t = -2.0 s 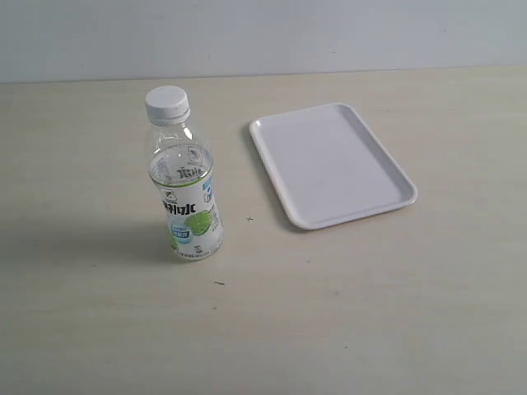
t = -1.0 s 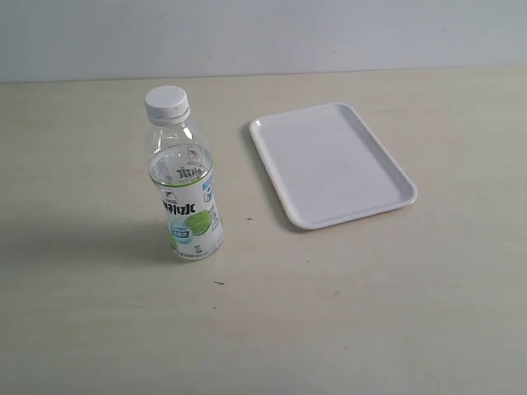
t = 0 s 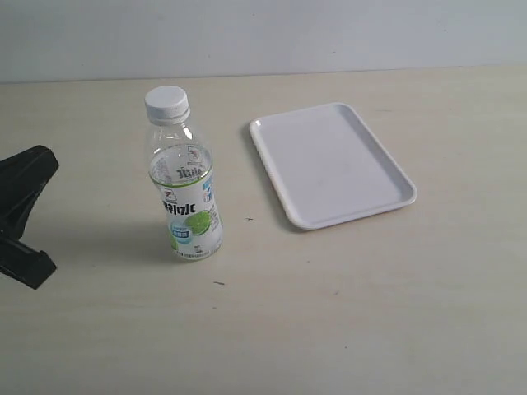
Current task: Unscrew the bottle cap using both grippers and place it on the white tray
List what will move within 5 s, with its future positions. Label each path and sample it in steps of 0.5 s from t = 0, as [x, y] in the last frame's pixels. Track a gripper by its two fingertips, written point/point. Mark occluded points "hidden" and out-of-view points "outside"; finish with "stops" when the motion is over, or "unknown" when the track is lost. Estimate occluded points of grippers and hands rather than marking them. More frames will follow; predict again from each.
clear plastic bottle with lime label: [184, 183] [184, 183] [184, 183] [184, 183] [184, 183] [184, 183] [184, 183] [183, 181] [184, 181] [194, 189] [195, 184]
white bottle cap: [167, 104] [167, 104] [167, 104] [167, 104] [167, 104] [167, 104] [167, 104] [166, 102] [167, 103] [177, 114] [175, 107]
robot's left gripper: [53, 156]/[54, 156] [115, 214]/[115, 214] [132, 260]/[132, 261] [160, 251]/[165, 261] [147, 215]/[183, 262] [161, 203]/[197, 246] [174, 192]/[210, 231] [191, 189]/[223, 223] [194, 191]/[221, 221] [208, 198]/[231, 233] [214, 192]/[235, 229]

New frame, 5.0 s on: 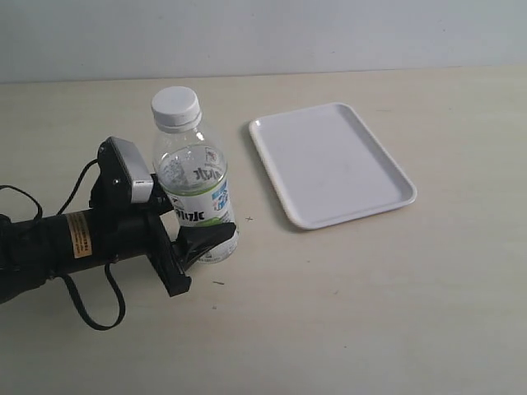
white bottle cap: [175, 107] [176, 107] [177, 108] [177, 108] [178, 109] [178, 109] [177, 109] [175, 107] [175, 107] [177, 100] [197, 96]
robot's right gripper: outside outside outside outside outside outside outside outside [480, 59]/[480, 59] [347, 67]/[377, 56] [292, 78]/[321, 53]

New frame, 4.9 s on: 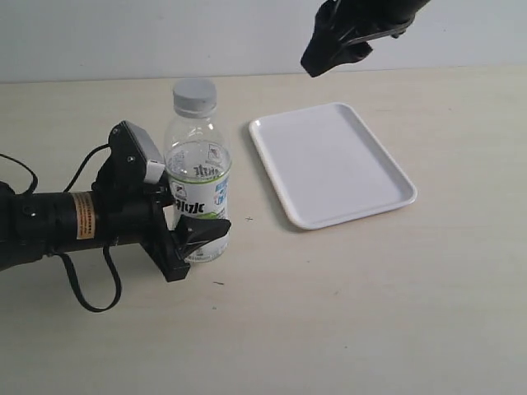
white bottle cap: [195, 95] [204, 100] [205, 101] [203, 104] [202, 107] stops
robot's left gripper: [209, 194]/[230, 228] [209, 196]/[229, 231] [208, 198]/[228, 233] [207, 199]/[227, 234] [208, 200]/[227, 235] stops
robot's right gripper: [303, 72]/[332, 48] [273, 56]/[307, 31] [229, 75]/[263, 54] [196, 99]/[231, 73] [197, 96]/[233, 71] [197, 82]/[237, 62] [198, 88]/[239, 71] [213, 90]/[257, 70] [204, 76]/[248, 54] [185, 86]/[233, 66] [180, 97]/[227, 78]

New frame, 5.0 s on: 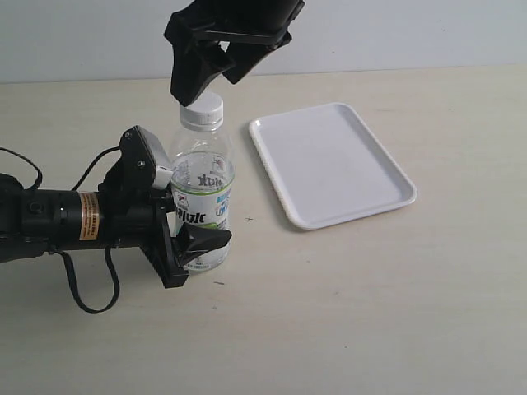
white bottle cap: [202, 109] [202, 109] [208, 108] [211, 107] stops
robot's right gripper: [180, 97]/[227, 78] [166, 117]/[212, 91] [181, 116]/[215, 94] [185, 116]/[210, 95] [180, 119]/[214, 92] [182, 93]/[229, 69] [205, 115]/[250, 90] [196, 108]/[253, 78] [197, 110]/[242, 85] [184, 106]/[231, 82] [191, 125]/[233, 104]

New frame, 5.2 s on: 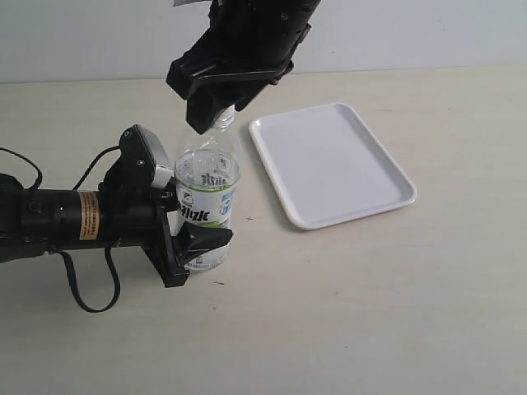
white bottle cap: [213, 106] [214, 108] [213, 112] [215, 114] [215, 113] [215, 113] [215, 111] [209, 113] [201, 116] stops
robot's right gripper: [194, 126]/[232, 105] [198, 127]/[222, 104] [212, 141]/[212, 106] [211, 141]/[214, 107] [209, 140]/[217, 108] [209, 144]/[226, 107] [194, 117]/[236, 88] [189, 104]/[240, 81] [187, 109]/[236, 85] [176, 73]/[228, 50] [166, 111]/[217, 82]

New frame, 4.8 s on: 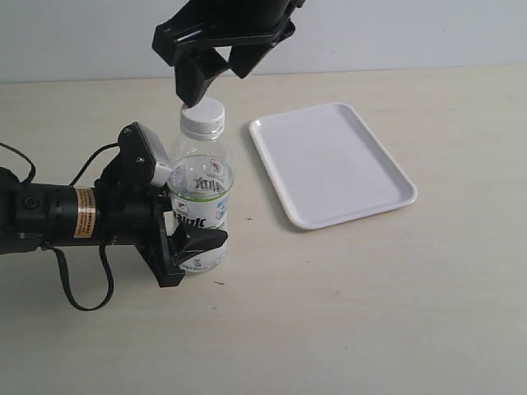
white bottle cap: [203, 116] [203, 116] [203, 116] [203, 116] [203, 116] [204, 116] [204, 116] [203, 116] [202, 116] [210, 112] [218, 108]
robot's right gripper: [184, 98]/[234, 73] [170, 111]/[221, 81] [170, 110]/[222, 81] [167, 111]/[219, 83] [178, 130]/[229, 101] [182, 123]/[227, 96] [177, 125]/[224, 97] [182, 131]/[219, 108] [184, 129]/[215, 108] [213, 134]/[205, 96] [229, 130]/[212, 93]

